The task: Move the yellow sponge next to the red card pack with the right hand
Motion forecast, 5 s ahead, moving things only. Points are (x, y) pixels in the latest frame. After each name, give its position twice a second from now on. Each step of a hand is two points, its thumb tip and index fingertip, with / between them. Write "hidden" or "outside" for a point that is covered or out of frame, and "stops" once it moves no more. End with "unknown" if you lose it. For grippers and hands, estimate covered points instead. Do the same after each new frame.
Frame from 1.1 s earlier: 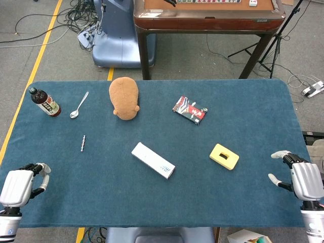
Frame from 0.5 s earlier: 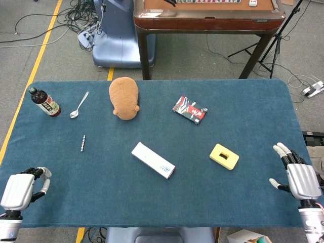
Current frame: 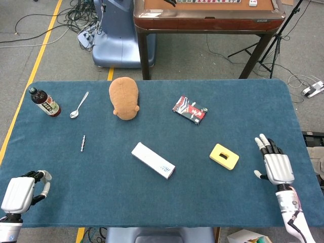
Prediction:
yellow sponge: (224, 156) (224, 156) (221, 154) (216, 150) (207, 143) (197, 137) (192, 133) (185, 132) (182, 131) stops
left robot hand: (48, 183)/(51, 178) (48, 184)/(50, 180) (48, 185)/(50, 181) (47, 186)/(49, 182) (46, 187)/(49, 183) (46, 188)/(48, 184) (46, 189)/(48, 185) (45, 190)/(47, 186) (43, 191)/(45, 187) (43, 187)/(45, 182) (47, 176)/(49, 172)
right robot hand: (255, 172)/(256, 139) (244, 167)/(241, 136) (236, 164)/(232, 133) (227, 158)/(222, 128) (217, 152)/(211, 123) (205, 147)/(199, 118) (197, 144)/(191, 114) (184, 143)/(177, 114) (176, 140)/(168, 111) (188, 136)/(181, 106) (234, 148)/(229, 114)

